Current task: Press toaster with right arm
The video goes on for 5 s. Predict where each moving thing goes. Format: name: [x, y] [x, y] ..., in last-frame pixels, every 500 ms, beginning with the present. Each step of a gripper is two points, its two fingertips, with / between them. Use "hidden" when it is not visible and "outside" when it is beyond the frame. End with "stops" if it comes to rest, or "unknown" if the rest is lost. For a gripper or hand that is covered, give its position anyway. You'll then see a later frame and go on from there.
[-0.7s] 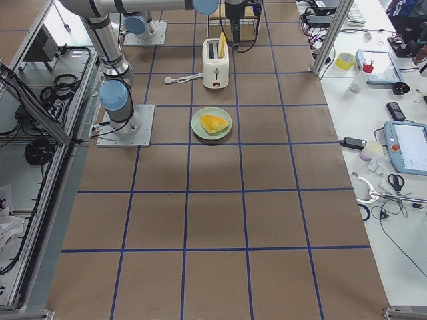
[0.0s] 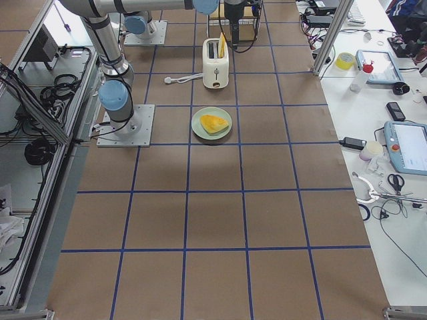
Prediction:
black robot gripper: [234, 49]/[236, 49] [224, 52]/[226, 53] [215, 56]/[217, 56] [213, 60]/[215, 60] [214, 64]/[216, 64] [215, 67]/[217, 67] [215, 70]/[217, 70] [215, 72]/[217, 72] [215, 75]/[217, 75] [215, 78]/[217, 78] [215, 74]/[217, 74]

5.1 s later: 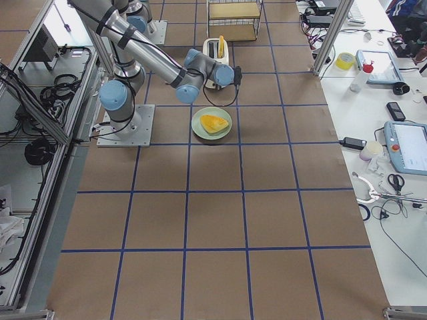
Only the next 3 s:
black robot gripper: [215, 73]/[217, 73] [221, 65]/[223, 65] [226, 57]/[228, 57] [228, 50]/[230, 50] [231, 47]/[233, 47] [234, 46]/[236, 46] [236, 45]/[238, 45]

